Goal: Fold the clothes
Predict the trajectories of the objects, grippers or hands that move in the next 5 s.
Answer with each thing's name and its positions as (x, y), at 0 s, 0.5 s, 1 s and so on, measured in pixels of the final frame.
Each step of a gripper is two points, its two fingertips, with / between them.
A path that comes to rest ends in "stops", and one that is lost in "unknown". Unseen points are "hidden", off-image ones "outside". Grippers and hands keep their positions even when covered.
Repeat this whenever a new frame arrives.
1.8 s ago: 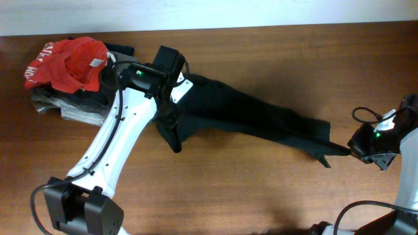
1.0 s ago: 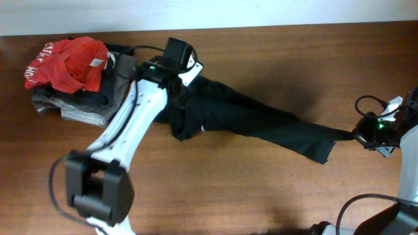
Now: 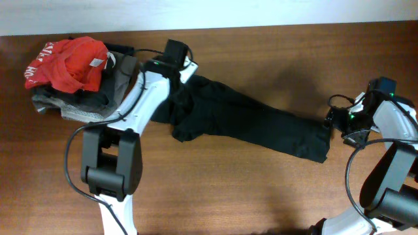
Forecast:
black garment: (234, 117) (234, 117) (234, 117) (234, 117) (263, 117) (262, 117) (252, 116) stops
robot's left gripper: (167, 87)/(180, 95) (150, 66)/(171, 75) (142, 66)/(163, 75) (141, 66)/(162, 75) (131, 68)/(153, 75) (131, 68)/(153, 76) (132, 69)/(154, 76) (135, 70)/(157, 77) (167, 100)/(184, 105) (188, 109)/(201, 116) (206, 106)/(220, 111)
robot's right gripper: (321, 127)/(344, 142) (321, 129)/(343, 145) (306, 135)/(329, 148) (321, 142)/(322, 142) (368, 117)/(369, 117) (319, 104)/(320, 104) (272, 104)/(273, 104) (262, 99)/(278, 100) (277, 80)/(295, 83) (281, 80)/(299, 83) (281, 80)/(299, 83)

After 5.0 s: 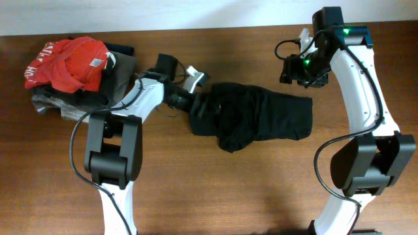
black garment: (251, 116) (253, 116) (247, 117) (225, 118) (225, 118) (230, 118) (235, 117) (240, 115) (241, 113) stops
robot's left gripper: (206, 106)/(220, 111) (226, 111)/(228, 112) (212, 116)/(213, 116) (188, 108)/(189, 108) (188, 99)/(189, 99) (230, 100)/(231, 100) (249, 95)/(250, 95) (251, 93)/(252, 93) (255, 85)/(282, 94) (187, 44)/(216, 43) (165, 56)/(196, 53)
robot's right gripper: (281, 80)/(299, 83) (281, 81)/(299, 84) (287, 85)/(293, 86) (274, 100)/(274, 100) (264, 116)/(265, 116) (262, 115)/(262, 115) (260, 110)/(260, 110) (312, 67)/(312, 67) (321, 75)/(321, 75) (301, 86)/(306, 88) (248, 112)/(263, 114)

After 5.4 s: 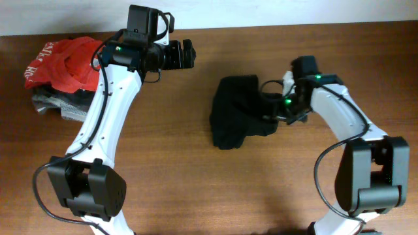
black garment: (241, 111) (257, 116) (257, 116) (258, 113) (267, 103) (270, 97) stops
robot's left gripper: (164, 58)/(194, 54) (160, 58)/(191, 55) (160, 58)/(191, 55) (160, 58)/(191, 55) (158, 58)/(189, 55) (158, 58)/(189, 55) (158, 58)/(189, 57) (165, 58)/(196, 61) (180, 57)/(210, 70) (263, 76)/(279, 106) (308, 108)/(311, 140)
robot's right gripper: (274, 116)/(274, 116) (286, 128)/(299, 132) (282, 94)/(296, 98) (265, 96)/(274, 98) (275, 89)/(275, 89) (279, 69)/(300, 72) (287, 95)/(298, 100) (285, 109)/(294, 114) (299, 82)/(315, 91) (352, 72)/(369, 88) (353, 74)/(370, 90)

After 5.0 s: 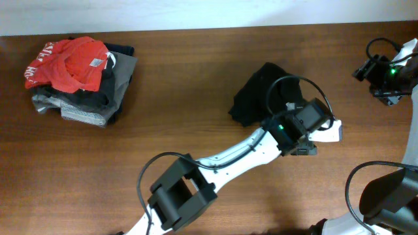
black garment: (270, 99) (270, 99) (268, 98) (242, 92) (215, 87) (170, 73) (70, 48) (56, 44) (66, 45) (77, 47) (73, 40)
robot's left gripper: (308, 108)/(311, 140) (307, 104)/(308, 131) (290, 107)/(291, 121) (276, 111)/(276, 112) (226, 74)/(227, 76) (178, 37)/(180, 39) outside (21, 15)/(24, 17) (30, 30)/(33, 32) (119, 59)/(120, 61) (104, 35)/(105, 37)
robot's right gripper: (353, 74)/(370, 90) (353, 75)/(370, 91) (352, 76)/(369, 92) (352, 76)/(369, 92) (353, 74)/(370, 90) (353, 74)/(370, 90) (352, 76)/(369, 91) (345, 76)/(362, 91) (335, 71)/(354, 83) stops

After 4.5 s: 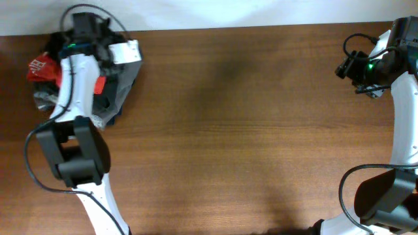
black garment: (77, 47) (73, 40) (64, 38) (46, 42) (37, 46) (47, 57) (84, 57) (52, 56) (21, 55) (25, 60) (52, 68)
robot's left gripper: (119, 59)/(120, 61) (104, 35)/(105, 37) (39, 15)/(43, 16) outside (27, 26)/(30, 28) (81, 48)/(84, 50) (118, 59)/(120, 60) (70, 31)/(73, 33) (2, 30)/(6, 31) (15, 36)/(18, 37) (78, 53)/(90, 59)

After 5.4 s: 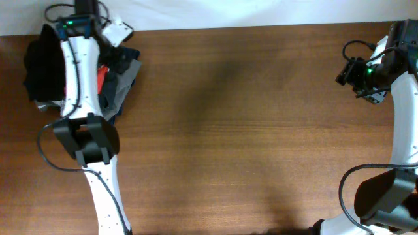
black garment: (57, 64) (55, 68) (55, 69) (58, 68) (63, 70) (71, 76) (76, 78) stops
stack of folded red, grey and dark clothes: (85, 82) (85, 82) (85, 82) (85, 82) (86, 83) (96, 90) (100, 93) stops
robot's left gripper: (105, 52)/(130, 68) (83, 33)/(115, 40) (34, 31)/(70, 31) (45, 48)/(77, 41) (74, 69)/(103, 65) (80, 71)/(109, 68) (65, 40)/(100, 37) (59, 35)/(96, 32) stops
robot's right gripper: (336, 79)/(356, 91) (336, 79)/(356, 91) (336, 78)/(356, 91) (336, 78)/(357, 90) (336, 78)/(357, 90) (338, 74)/(358, 86) (358, 28)/(391, 46) (311, 23)/(342, 28) (278, 46)/(309, 43) (315, 29)/(361, 25) (302, 112)/(339, 110)

